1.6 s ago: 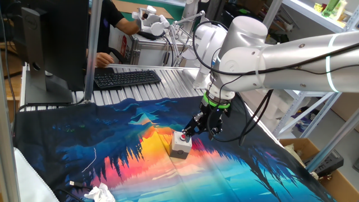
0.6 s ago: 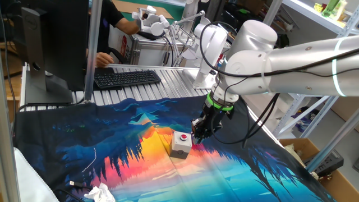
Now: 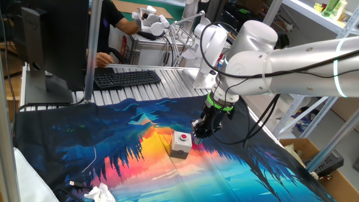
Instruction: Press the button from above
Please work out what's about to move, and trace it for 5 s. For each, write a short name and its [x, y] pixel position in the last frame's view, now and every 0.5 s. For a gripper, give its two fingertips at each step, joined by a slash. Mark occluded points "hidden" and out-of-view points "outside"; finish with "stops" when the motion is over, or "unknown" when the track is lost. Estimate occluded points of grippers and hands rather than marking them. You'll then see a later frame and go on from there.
gripper: [196, 142]/[196, 142] [196, 142]/[196, 142] [195, 136]/[195, 136] [193, 134]/[193, 134] [192, 133]/[192, 133] [190, 131]/[190, 131] [189, 130]/[189, 130] [188, 130]/[188, 130] [186, 130]/[186, 130] [186, 131]/[186, 131] [184, 132]/[184, 132]

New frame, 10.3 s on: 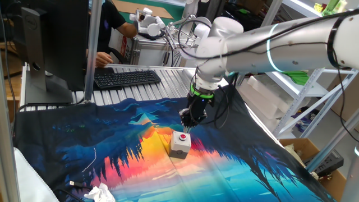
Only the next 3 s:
gripper: [186, 131]/[186, 131] [184, 133]/[184, 133] [183, 136]/[183, 136] [182, 136]/[182, 136] [183, 135]/[183, 135] [188, 129]/[188, 129] [193, 124]/[193, 124]

